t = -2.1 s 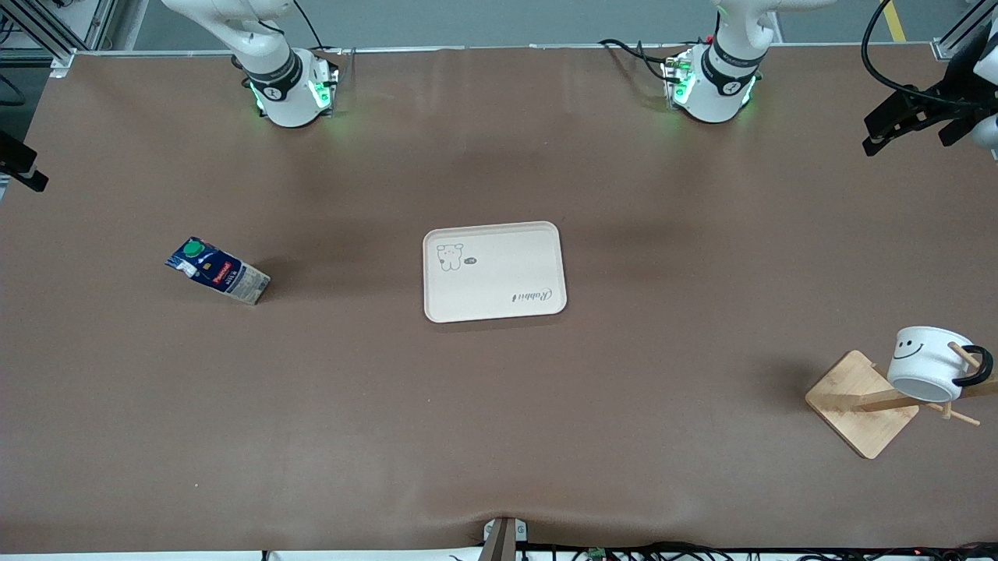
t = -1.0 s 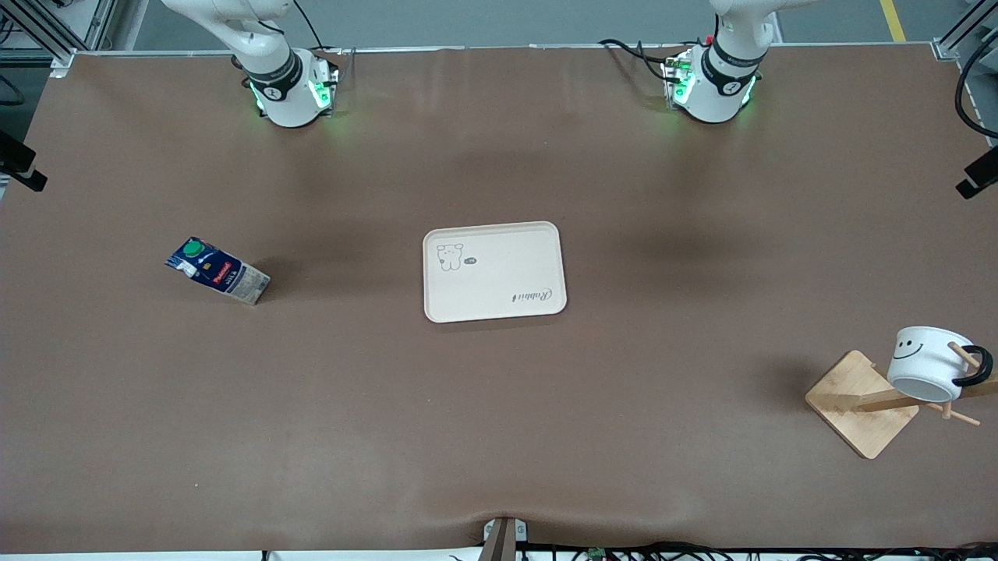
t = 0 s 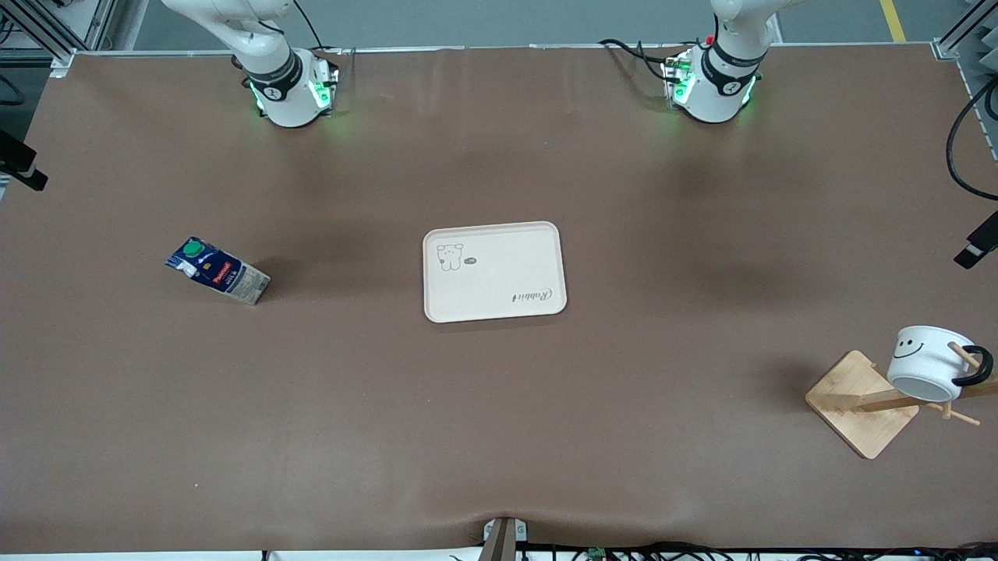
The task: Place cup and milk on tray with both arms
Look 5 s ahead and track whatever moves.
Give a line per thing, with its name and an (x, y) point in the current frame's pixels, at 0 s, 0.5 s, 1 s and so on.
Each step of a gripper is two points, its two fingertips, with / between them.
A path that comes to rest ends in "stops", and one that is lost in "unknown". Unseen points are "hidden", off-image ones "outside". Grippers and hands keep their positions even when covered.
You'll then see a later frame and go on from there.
white smiley mug: (934, 363) (934, 363) (934, 364) (935, 369) (933, 369) (890, 354) (832, 332) (772, 312) (700, 293) hidden hidden
robot's left gripper: (964, 264)/outside (936, 301)/(967, 292) (921, 331)/(941, 327) (915, 357)/(928, 356) (908, 364)/(911, 364) (877, 341)/(881, 341) (839, 323)/(843, 323) (750, 301)/(754, 301) (677, 280)/(681, 280) (626, 270)/(630, 269) (577, 265)/(580, 264)

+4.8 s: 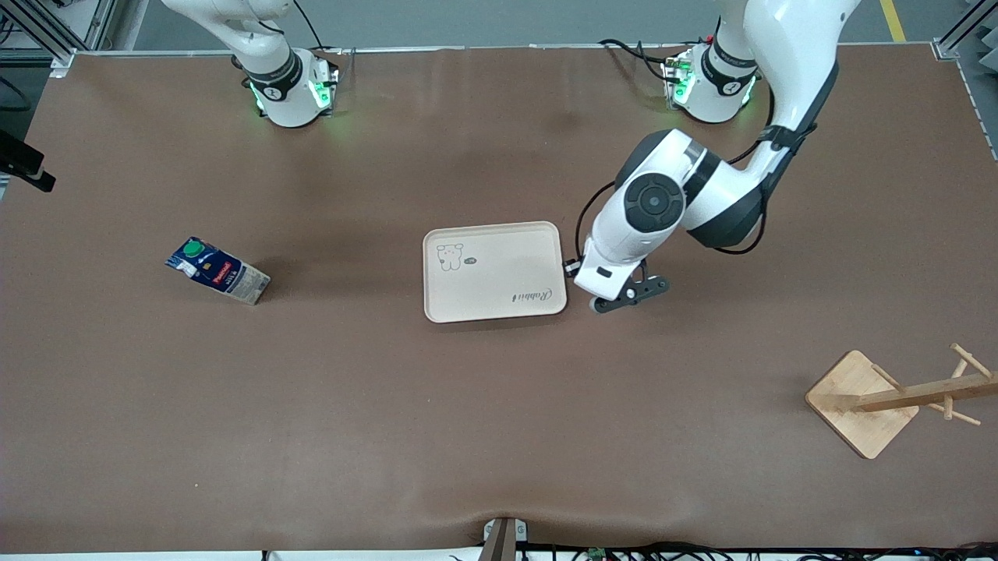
blue milk carton: (220, 271) (220, 271) (220, 271) (220, 271) (220, 271) (220, 271) (220, 271) (220, 271) (223, 270) (277, 264) (337, 259)
robot's left gripper: (587, 269)/(591, 268) (538, 256)/(541, 255) (513, 253)/(517, 252) (506, 257)/(523, 250) (511, 288)/(551, 269) (635, 299)/(684, 278) (761, 284)/(818, 266) (877, 234)/(945, 217) (952, 192)/outside (950, 183)/outside (931, 172)/outside
robot's right gripper: outside/(50, 186) outside/(64, 195) (22, 190)/(83, 192) (69, 207)/(119, 211) (117, 225)/(158, 241) (164, 230)/(197, 254) (176, 240)/(210, 263) (177, 245)/(210, 267) (193, 253)/(217, 269) (206, 240)/(231, 254) (293, 247)/(323, 251)

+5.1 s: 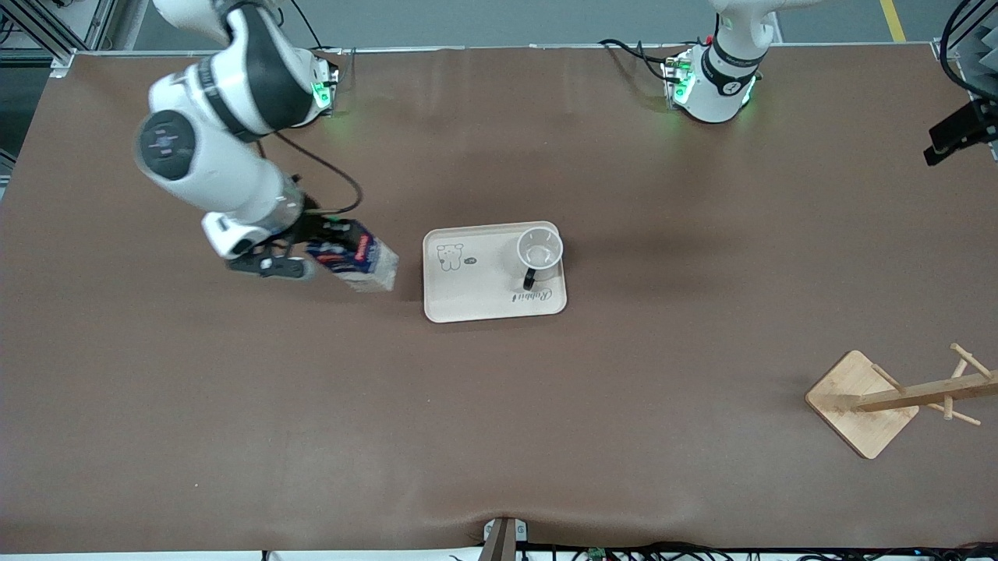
blue milk carton: (352, 257) (405, 257) (457, 257) (460, 262) stops
robot's left gripper: (930, 160)/outside (916, 142)/(986, 132) (885, 161)/(952, 151) (863, 176)/(928, 165) (865, 179)/(930, 168) (866, 179)/(931, 168) (867, 178)/(932, 168) (868, 178)/(934, 167) (873, 179)/(939, 168) (872, 185)/(938, 174) (864, 196)/(928, 186)
robot's right gripper: (321, 243)/(352, 246) (390, 240)/(423, 241) (434, 240)/(465, 240) (451, 251)/(481, 251) (436, 249)/(480, 251) (439, 251)/(484, 251) (430, 244)/(478, 245) (373, 237)/(427, 242) (242, 255)/(299, 255) (120, 228)/(180, 230) (73, 205)/(134, 205)

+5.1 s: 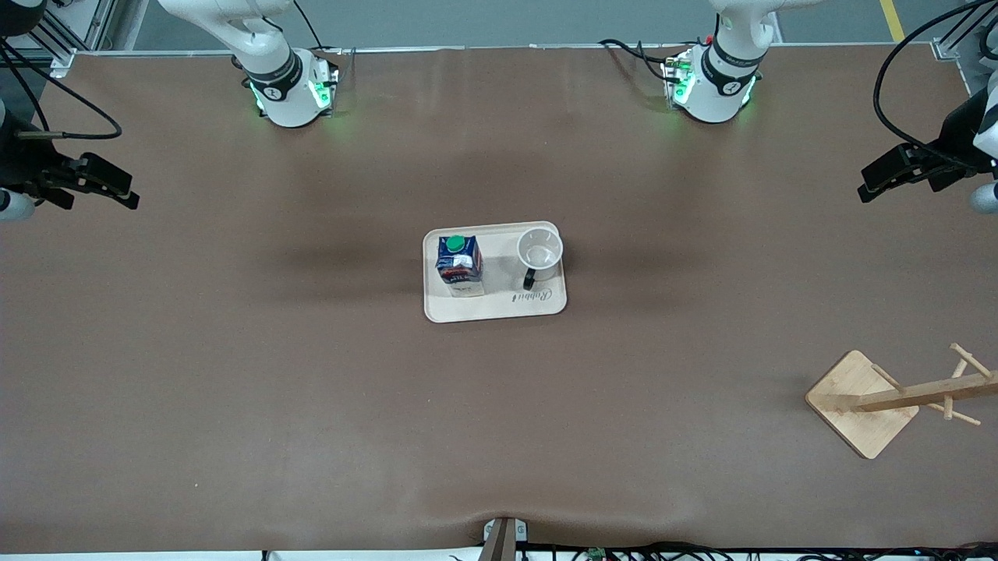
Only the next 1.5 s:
robot's right gripper: (74, 203)/(135, 203) (50, 197)/(113, 198) stops

